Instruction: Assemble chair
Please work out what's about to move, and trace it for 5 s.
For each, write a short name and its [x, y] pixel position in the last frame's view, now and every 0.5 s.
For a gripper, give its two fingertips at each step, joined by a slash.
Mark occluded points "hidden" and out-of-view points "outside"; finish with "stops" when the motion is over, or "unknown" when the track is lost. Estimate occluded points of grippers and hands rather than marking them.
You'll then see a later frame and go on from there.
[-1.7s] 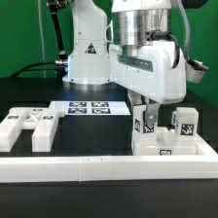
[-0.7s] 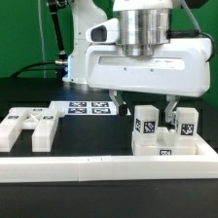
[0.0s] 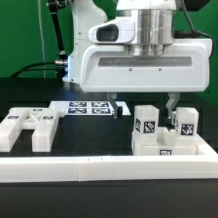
white chair leg: [146, 125] [143, 125] [141, 125] [143, 125] [145, 125] [147, 126] [148, 126] [148, 126] [145, 125] stops
gripper: [122, 118]/[161, 118] [127, 118]/[155, 118] [133, 118]/[150, 119] [136, 117]/[151, 120] [140, 117]/[150, 121] [137, 114]/[157, 122] [126, 117]/[164, 121] [126, 118]/[165, 118] [128, 118]/[158, 117] [134, 118]/[152, 119] [137, 117]/[151, 120]

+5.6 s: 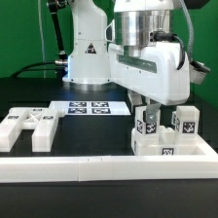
white chair seat: [166, 142] [166, 142] [166, 142] [166, 142] [164, 142] [162, 143] [157, 143] [151, 144] stops
white chair leg: [147, 126] [147, 126] [147, 126] [147, 126] [146, 125] [144, 125] [138, 125] [130, 125] [128, 126] [129, 126] [130, 127]
white chair leg: [187, 125] [187, 125] [187, 125] [187, 125] [186, 125] [184, 127] [178, 128] [169, 131] [168, 132] [170, 132] [171, 132]
gripper: [140, 116]/[148, 121] [132, 114]/[158, 122] [124, 116]/[161, 120] [122, 118]/[162, 118] [124, 119]/[162, 117] [134, 119]/[152, 118] [127, 116]/[144, 118] [118, 115]/[133, 119] [116, 108]/[149, 115] [117, 105]/[153, 111] [119, 106]/[156, 111]

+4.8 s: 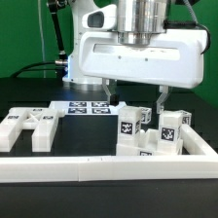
gripper: [117, 106]/[153, 112] [123, 105]/[159, 109] [122, 106]/[158, 110] [121, 107]/[158, 110] [115, 106]/[152, 109] [109, 105]/[147, 108] [109, 104]/[146, 107] [111, 115]/[148, 118] [112, 132]/[149, 137] [111, 142]/[147, 147] [122, 144]/[134, 145]

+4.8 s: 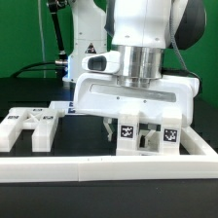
white chair seat: [148, 146] [155, 146] [150, 131] [147, 122] [138, 119] [128, 117] [124, 117] [126, 118] stops
white chair leg: [128, 129] [135, 128] [132, 108] [129, 99] [119, 101] [108, 103] [103, 112] [100, 125] [98, 136] stops
white chair leg: [170, 133] [177, 132] [174, 115] [171, 105] [160, 108] [149, 111] [140, 120] [132, 134] [125, 145] stops
gripper: [118, 143]/[140, 146] [127, 144]/[129, 145] [124, 127]/[126, 127] [121, 116]/[123, 116] [109, 100]/[111, 101] [105, 100]/[107, 100] [99, 102]/[101, 102] [93, 109]/[95, 110] [81, 110]/[103, 116] [57, 100]/[92, 108] [55, 100]/[90, 108]

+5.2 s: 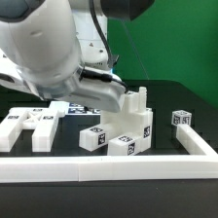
gripper: [50, 100]/[85, 108] [49, 100]/[85, 107] [46, 107]/[85, 110] [32, 107]/[72, 110] [17, 109]/[57, 110] [20, 112]/[58, 112] [21, 114]/[59, 114] [23, 122]/[59, 122] [25, 131]/[60, 132] [27, 133]/[62, 134] [36, 133]/[52, 134]

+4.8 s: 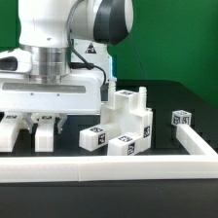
white chair backrest: [29, 125] [29, 125] [34, 108] [34, 93] [46, 85] [58, 77] [73, 65] [78, 64] [100, 64] [113, 66] [125, 69]
gripper: [34, 133]/[55, 134] [36, 133]/[52, 134] [42, 113]/[58, 113] [42, 99]/[58, 98] [44, 91]/[59, 92] [50, 91]/[62, 93] [65, 68]/[77, 70] [70, 68]/[83, 69] [99, 67]/[113, 68] [111, 68]/[125, 69] [118, 72]/[132, 73]

